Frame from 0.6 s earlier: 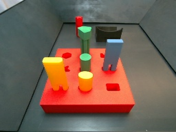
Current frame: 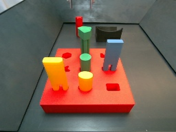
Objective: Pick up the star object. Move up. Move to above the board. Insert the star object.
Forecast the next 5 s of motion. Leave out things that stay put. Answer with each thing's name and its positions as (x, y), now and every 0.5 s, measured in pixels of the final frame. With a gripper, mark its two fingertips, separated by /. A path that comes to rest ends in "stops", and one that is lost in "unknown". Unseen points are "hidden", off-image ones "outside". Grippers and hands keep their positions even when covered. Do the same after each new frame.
red star peg: (79, 27) (79, 27) (79, 27) (79, 26) (79, 25) (79, 23) hidden hidden hidden hidden hidden
gripper: (90, 9)/(73, 9) (89, 19)/(72, 18) (88, 24)/(73, 23) (83, 24)/(76, 23) (83, 23)/(76, 23) (83, 18)/(75, 18) (82, 9)/(75, 9) outside outside outside outside

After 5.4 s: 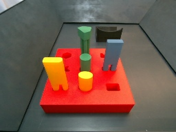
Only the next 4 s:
red star peg: hidden hidden (68, 1) (62, 21) (60, 39) (61, 51) (61, 56) (63, 59) (65, 61)
gripper: outside outside outside (66, 13)/(50, 13) (69, 33)/(54, 34) (68, 45)/(54, 46) (68, 50)/(54, 52) (73, 53)/(60, 54) (72, 59)/(60, 60)

